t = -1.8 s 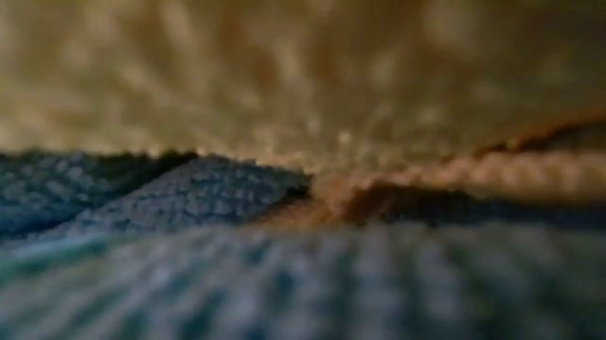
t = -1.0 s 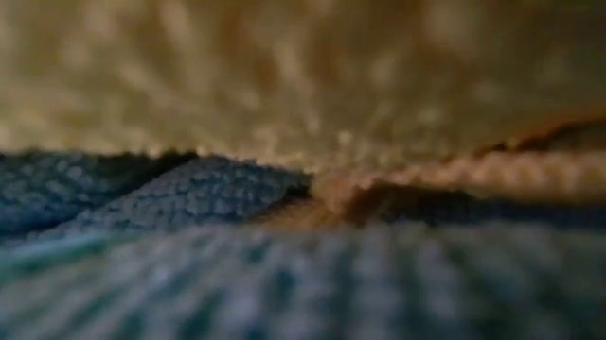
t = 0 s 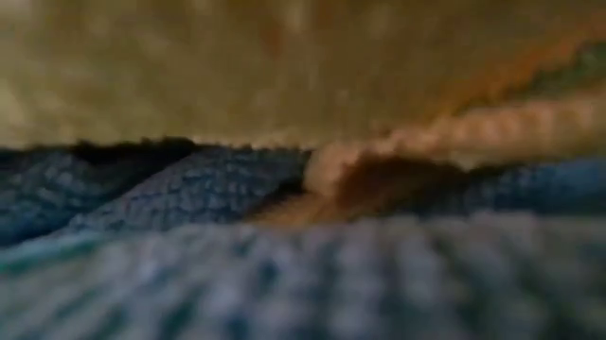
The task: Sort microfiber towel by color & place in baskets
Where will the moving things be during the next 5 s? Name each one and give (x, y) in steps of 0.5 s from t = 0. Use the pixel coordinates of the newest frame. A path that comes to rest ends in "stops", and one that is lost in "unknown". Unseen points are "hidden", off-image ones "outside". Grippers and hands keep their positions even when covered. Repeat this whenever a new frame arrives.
yellow microfiber towel: (275, 66) (199, 30) hidden hidden hidden hidden hidden hidden hidden hidden hidden

